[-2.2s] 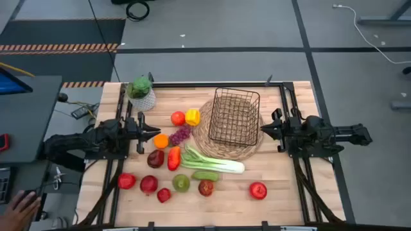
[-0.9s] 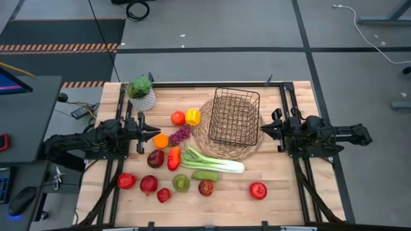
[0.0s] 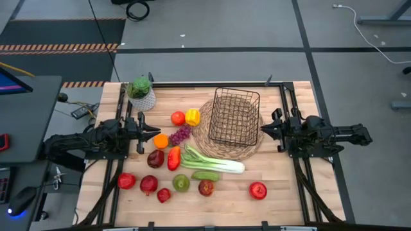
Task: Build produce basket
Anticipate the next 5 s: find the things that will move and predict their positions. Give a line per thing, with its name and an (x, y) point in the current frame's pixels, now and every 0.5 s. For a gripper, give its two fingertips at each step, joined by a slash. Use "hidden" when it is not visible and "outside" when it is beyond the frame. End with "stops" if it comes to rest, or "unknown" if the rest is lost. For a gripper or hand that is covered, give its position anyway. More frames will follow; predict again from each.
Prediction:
robot's left gripper: (161, 130)/(161, 132) (161, 130)/(161, 132) (161, 130)/(161, 132) (161, 130)/(161, 132) (161, 130)/(161, 132) (161, 130)/(161, 132) (161, 130)/(161, 132) (156, 125)/(155, 126) (142, 118)/(141, 120) (152, 117)/(152, 121) (158, 116)/(158, 121)
robot's right gripper: (261, 128)/(261, 127) (264, 126)/(264, 124) (264, 119)/(264, 118) (264, 119)/(264, 118) (264, 119)/(264, 118) (266, 118)/(266, 116) (272, 113)/(272, 112) (253, 124)/(253, 123) (233, 146)/(233, 144) (226, 168)/(225, 163) (250, 182)/(250, 178)

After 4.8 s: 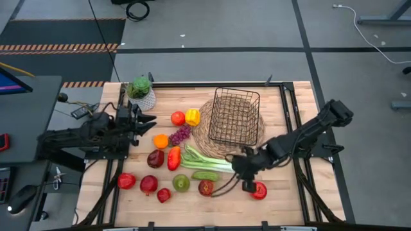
red-yellow apple: (206, 187) (206, 187) (206, 187) (206, 187) (206, 187) (206, 186) (205, 183) (204, 179) (207, 165) (209, 148) (209, 143)
robot's left gripper: (158, 118)/(157, 123) (155, 111)/(155, 117) (155, 109)/(156, 115) (156, 110)/(156, 115) (156, 110)/(156, 115) (156, 110)/(156, 115) (156, 110)/(157, 116) (157, 112)/(157, 117) (168, 116)/(168, 123) (178, 125)/(177, 140) (193, 130)/(193, 147)
robot's right gripper: (238, 178)/(238, 174) (244, 186)/(245, 181) (214, 191)/(213, 185) (206, 190)/(204, 181) (206, 190)/(205, 184) (206, 187)/(206, 186) (205, 186)/(205, 186) (204, 178)/(204, 178) (209, 161)/(209, 160) (211, 145)/(211, 145) (209, 140)/(209, 140)

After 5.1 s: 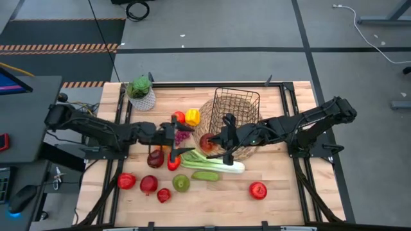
red-yellow apple: (209, 142) (208, 143) (203, 144) (197, 146) (196, 147) (196, 149) (196, 150) (197, 147) (197, 144) (196, 140) (196, 139)
robot's left gripper: (196, 132)/(196, 149) (202, 135)/(202, 152) (204, 137)/(202, 154) (204, 144)/(200, 161) (204, 144)/(200, 161) (204, 144)/(201, 161) (204, 144)/(201, 160) (203, 138)/(202, 155) (204, 137)/(201, 142) (204, 138)/(201, 133) (204, 141)/(201, 130)
robot's right gripper: (209, 140)/(209, 140) (209, 140)/(209, 140) (206, 141)/(206, 141) (198, 143)/(198, 143) (198, 145)/(198, 144) (199, 147)/(199, 145) (201, 151)/(201, 140) (221, 151)/(222, 137) (230, 154)/(232, 142) (228, 148)/(231, 137) (227, 139)/(229, 128)

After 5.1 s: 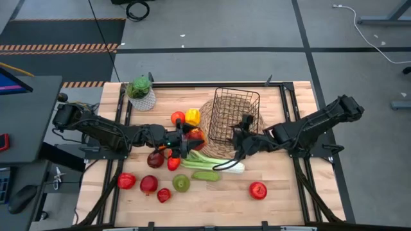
red-yellow apple: (196, 139) (197, 140) (197, 141) (198, 140) (198, 136) (197, 137) (201, 128) (217, 117) (233, 111) (242, 107) (242, 102)
robot's left gripper: (204, 141)/(201, 129) (204, 142)/(201, 129) (205, 133)/(202, 135) (204, 131)/(203, 147) (205, 134)/(203, 150) (205, 138)/(199, 151) (206, 130)/(204, 143) (220, 114)/(223, 127) (236, 109)/(239, 121) (240, 105)/(243, 117) (241, 100)/(246, 110)
robot's right gripper: (227, 138)/(230, 127) (228, 133)/(229, 122) (227, 131)/(229, 120) (229, 128)/(232, 117) (240, 122)/(244, 111) (240, 120)/(244, 109) (239, 120)/(242, 109) (241, 120)/(245, 109) (253, 120)/(257, 108) (257, 123)/(260, 111) (258, 124)/(261, 112)

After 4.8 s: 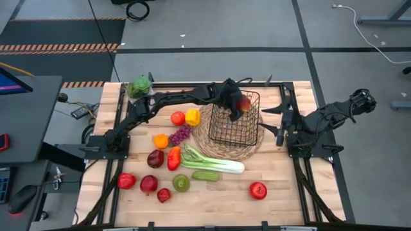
robot's left gripper: (239, 103)/(244, 113) (239, 97)/(245, 108) (238, 103)/(244, 114) (239, 103)/(244, 115) (238, 105)/(243, 116) (237, 101)/(242, 114) (224, 96)/(227, 110) (204, 103)/(208, 118) (193, 110)/(196, 124) (183, 119)/(185, 133) (165, 131)/(168, 144)
robot's right gripper: (259, 123)/(261, 111) (257, 124)/(259, 112) (255, 126)/(258, 114) (255, 126)/(257, 114) (255, 126)/(257, 114) (255, 126)/(257, 114) (255, 127)/(258, 115) (255, 128)/(257, 116) stops

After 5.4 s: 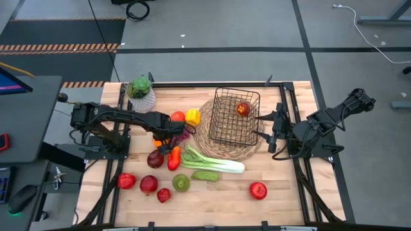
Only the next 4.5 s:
orange: (161, 141) (161, 141) (162, 138) (181, 136) (210, 137) (226, 151) (223, 158) (219, 169) (217, 175) (215, 175)
robot's left gripper: (162, 134)/(165, 147) (161, 136)/(164, 149) (161, 135)/(164, 147) (182, 125)/(183, 139) (215, 126)/(214, 142) (229, 144)/(227, 160) (225, 151)/(223, 168) (221, 160)/(218, 177) (219, 168)/(216, 185) (218, 171)/(215, 188)
robot's right gripper: (252, 131)/(254, 119) (252, 130)/(254, 119) (252, 130)/(254, 118) (252, 130)/(254, 118) (251, 131)/(254, 119) (249, 145)/(249, 133) (245, 161)/(244, 148) (243, 166)/(242, 154) (247, 176)/(244, 163) (245, 179)/(242, 166)

